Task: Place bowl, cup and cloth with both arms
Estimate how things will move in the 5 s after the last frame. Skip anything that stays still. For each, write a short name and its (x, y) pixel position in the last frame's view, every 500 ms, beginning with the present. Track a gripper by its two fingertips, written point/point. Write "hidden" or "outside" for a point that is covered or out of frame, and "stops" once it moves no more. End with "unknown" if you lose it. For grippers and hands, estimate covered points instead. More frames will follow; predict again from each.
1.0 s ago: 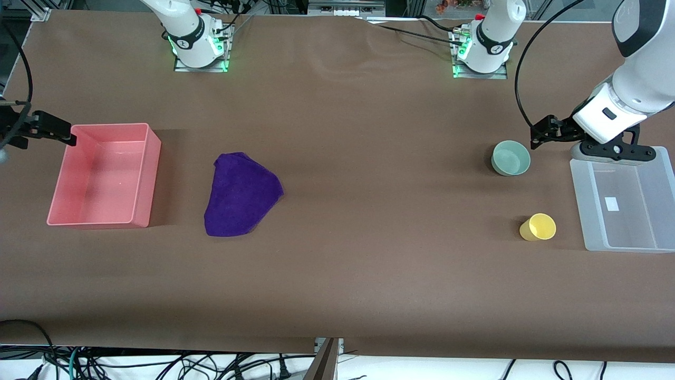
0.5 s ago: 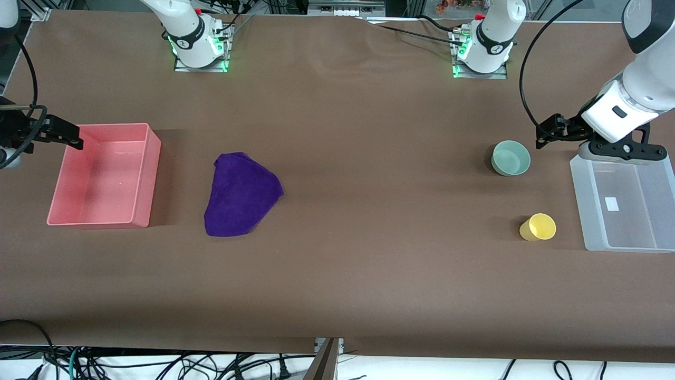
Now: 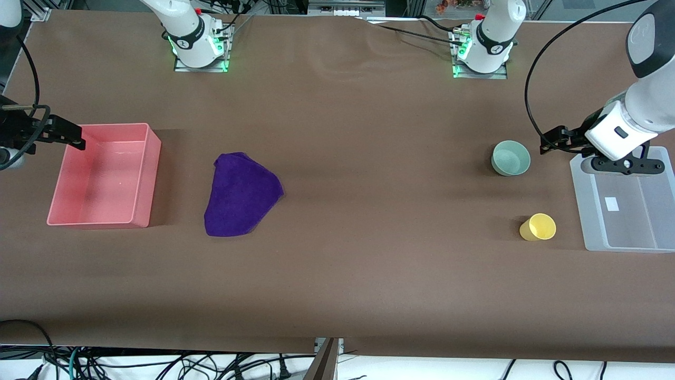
purple cloth: (242, 194) (242, 194) (242, 194) (242, 194) (242, 194) (242, 194) (242, 194) (240, 194) (219, 199) (164, 190) (92, 166)
green bowl: (510, 158) (510, 158) (510, 158) (510, 158) (513, 159) (517, 161) (520, 162) (563, 165) (609, 178) (623, 190) (616, 195)
robot's left gripper: (543, 150)/(581, 152) (543, 149)/(582, 153) (543, 148)/(581, 151) (543, 154)/(576, 162) (529, 163)/(553, 178) (521, 168)/(532, 178) (526, 175)/(527, 176) (570, 179)/(571, 180) (637, 190)/(638, 191) (631, 206)/(632, 207) (636, 202)/(655, 218)
robot's right gripper: (35, 149)/(81, 145) (37, 150)/(83, 145) (60, 158)/(104, 153) (133, 188)/(170, 180) (169, 203)/(202, 195) (181, 205)/(213, 197) (207, 207)/(235, 200) (219, 202)/(236, 197) (221, 203)/(222, 202) (121, 170)/(124, 169) (67, 155)/(69, 154)

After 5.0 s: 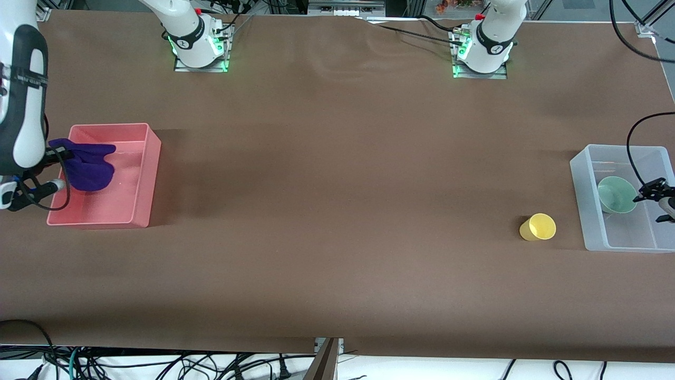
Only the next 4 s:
purple cloth: (86, 165) (109, 172) (119, 175) stops
yellow cup: (538, 227) (538, 227) (540, 226) (560, 214) (597, 194) (617, 192) (626, 195) stops
robot's left gripper: (636, 200)/(657, 218) (578, 207)/(608, 219) (546, 226)/(560, 230) (559, 221)/(560, 221) (638, 191)/(640, 192) (636, 194)/(642, 196) (630, 191)/(659, 203) (586, 185)/(620, 195) (547, 167)/(587, 172)
robot's right gripper: (69, 155)/(71, 154) (75, 162)/(88, 156) (53, 151)/(90, 142) (21, 116)/(67, 107) (36, 112)/(79, 104) (36, 115)/(79, 108) stops

